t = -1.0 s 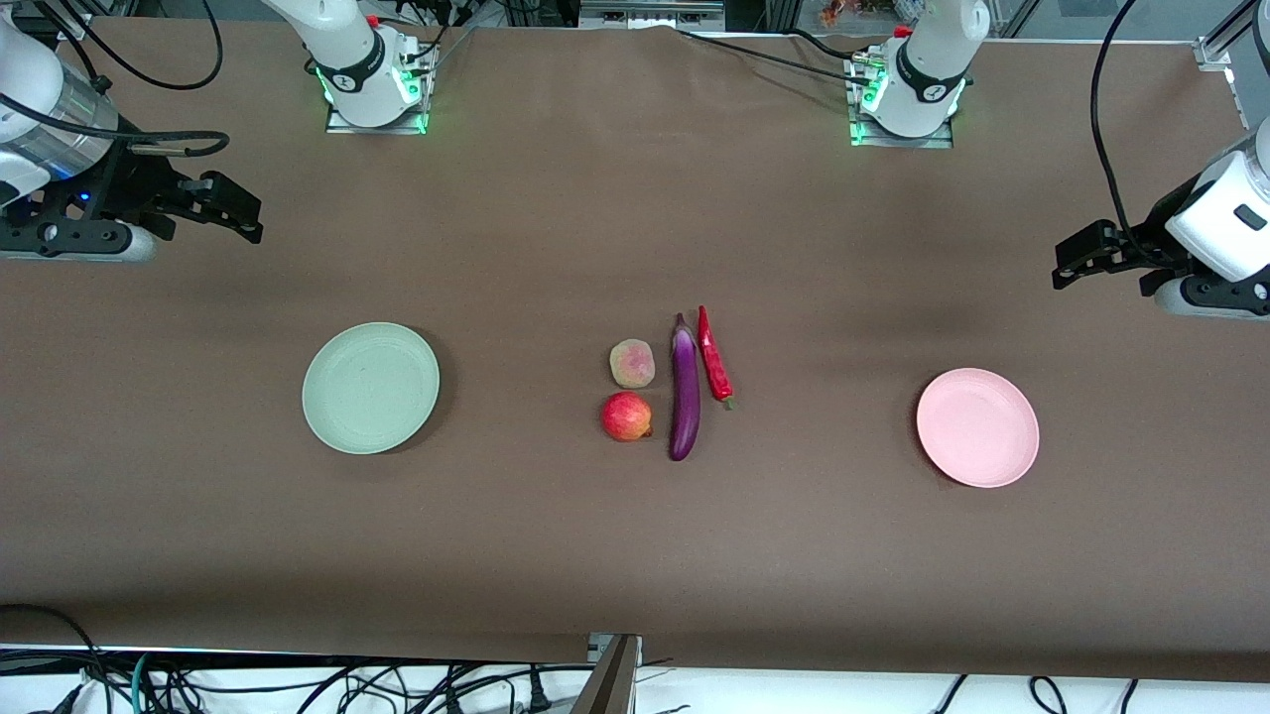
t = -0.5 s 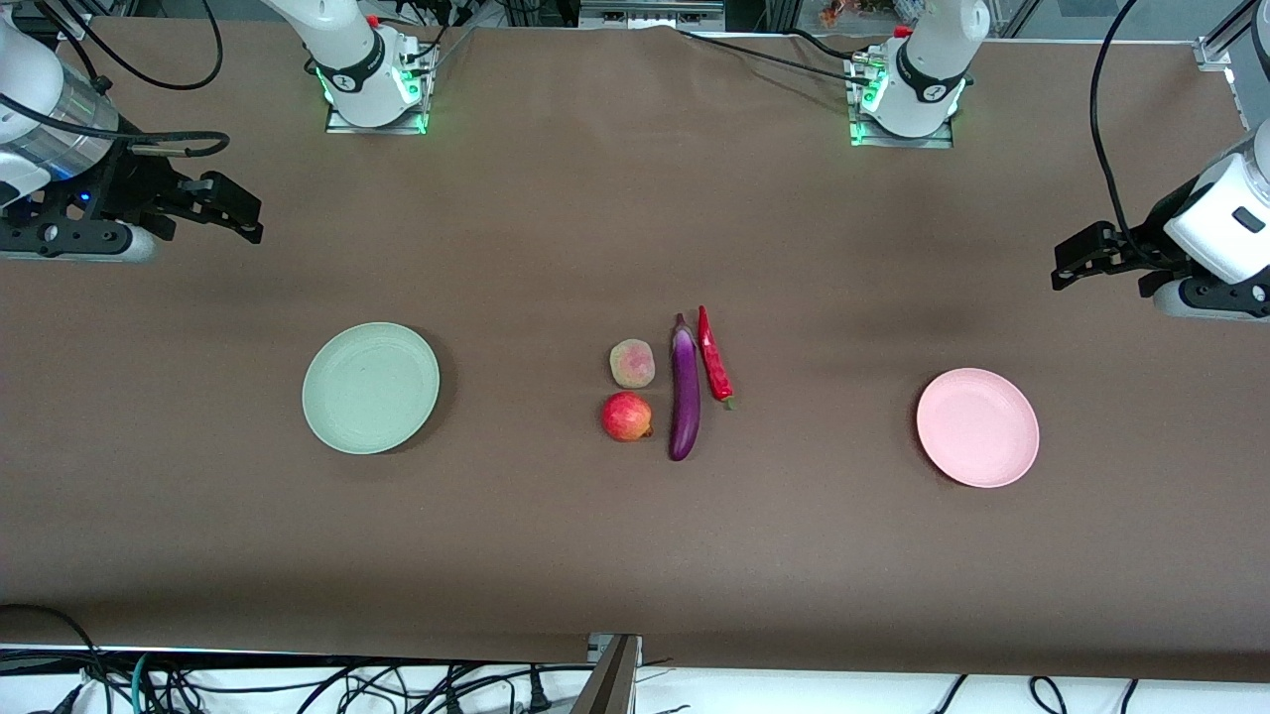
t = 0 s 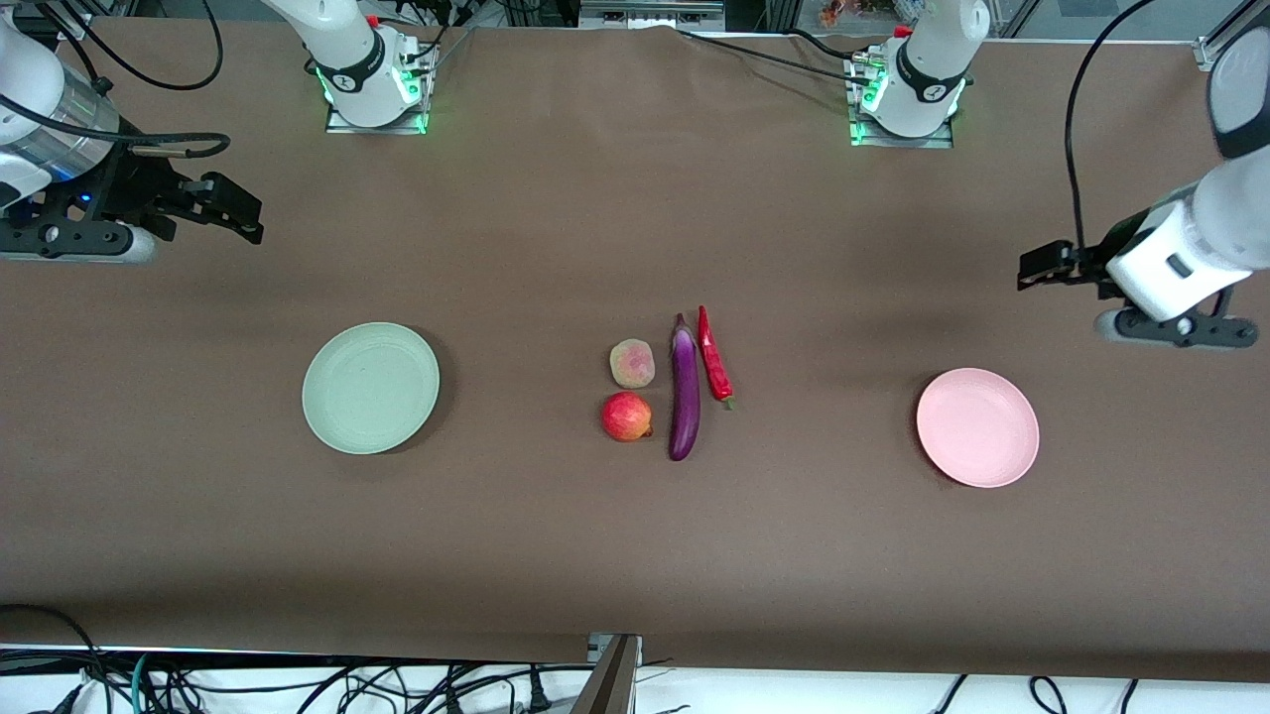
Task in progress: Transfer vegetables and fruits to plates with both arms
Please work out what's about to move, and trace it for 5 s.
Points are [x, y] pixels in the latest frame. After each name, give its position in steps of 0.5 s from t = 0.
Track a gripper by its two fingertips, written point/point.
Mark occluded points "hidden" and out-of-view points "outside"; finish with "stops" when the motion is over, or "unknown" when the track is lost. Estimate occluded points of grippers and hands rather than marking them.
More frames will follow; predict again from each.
red chili pepper: [712, 357] [712, 357] [712, 357] [716, 356] [734, 354] [801, 362] [929, 384] [972, 405] hidden hidden [974, 432]
pale pink peach: [631, 363] [631, 363] [631, 363] [631, 363] [631, 363] [631, 363] [631, 363] [631, 363] [606, 363] [501, 365] [410, 370]
robot's left gripper: [1022, 282]/[1095, 289] [880, 335]/[940, 344] [755, 367]/[811, 362] [709, 378]/[755, 371] [717, 379]/[733, 377] [787, 390]/[805, 388] [927, 413]/[946, 415] [949, 428]/[976, 435] [887, 418]/[940, 434] [780, 391]/[834, 397] [668, 378]/[718, 377]
robot's right gripper: [177, 235]/[256, 238] [219, 270]/[294, 272] [363, 334]/[429, 326] [475, 367]/[535, 371] [564, 362]/[620, 372] [591, 362]/[644, 374] [602, 358]/[653, 368] [603, 365]/[650, 375] [602, 367]/[641, 376] [507, 352]/[554, 357] [374, 382]/[419, 378]

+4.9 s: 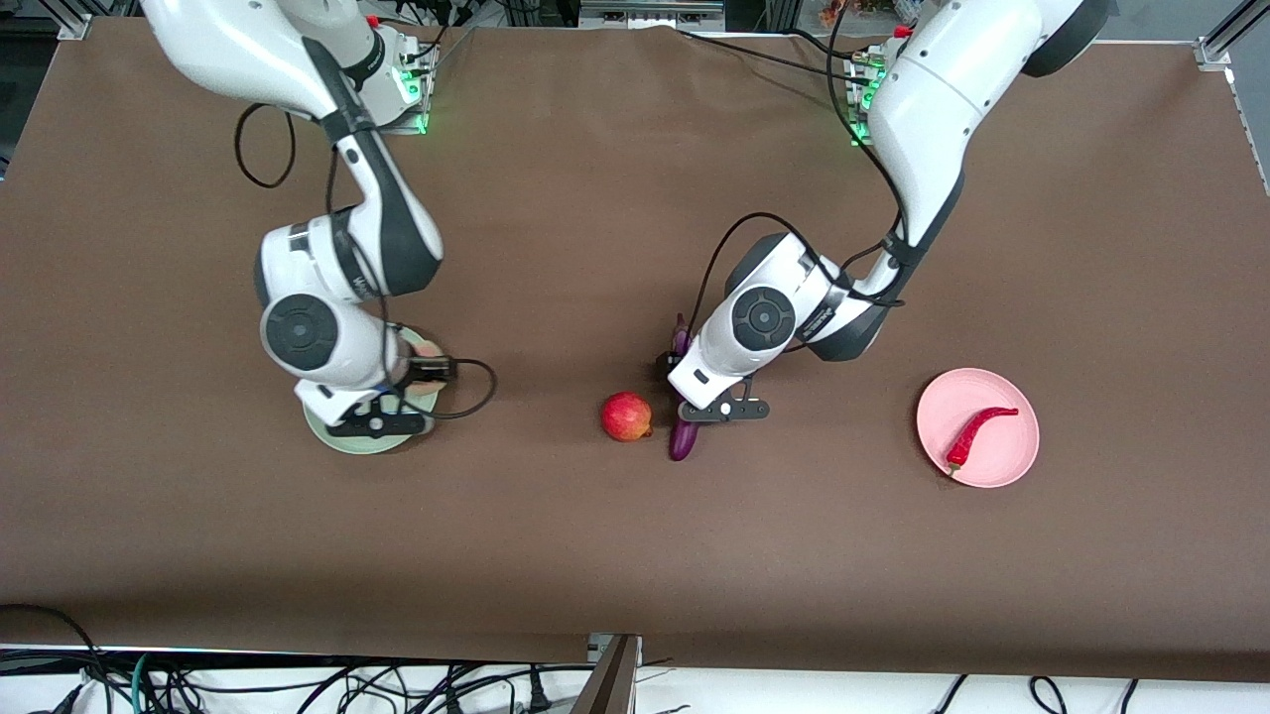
purple eggplant: [685, 389] [694, 390] [759, 398] [862, 402] [960, 398] [1001, 400] [1014, 405] stops
pale pink peach: [421, 367] [374, 381] [360, 388] [365, 389] [365, 389] [365, 389] [365, 389] [365, 389] [365, 389] hidden hidden
red pomegranate: [627, 416] [627, 416] [627, 416] [627, 416] [627, 416] [627, 416] [626, 417] [615, 421] [548, 416] [444, 400] [398, 390]
robot's left gripper: [672, 372]/[723, 372] [674, 397]/[709, 395] [729, 414]/[750, 412] [896, 420]/[916, 422] [978, 407]/[1000, 412] [972, 414]/[1025, 425] [961, 422]/[1021, 440] [967, 367]/[1043, 375] [1038, 284]/[1115, 281] [1028, 260]/[1106, 257] [1031, 264]/[1108, 260]
robot's right gripper: [399, 377]/[445, 376] [334, 392]/[378, 385] [315, 403]/[365, 395] [397, 388]/[453, 390] [540, 387]/[591, 401] [595, 390]/[643, 406] [605, 400]/[651, 415] [606, 409]/[646, 421] [535, 402]/[581, 411] [400, 389]/[449, 388] [370, 386]/[417, 381]

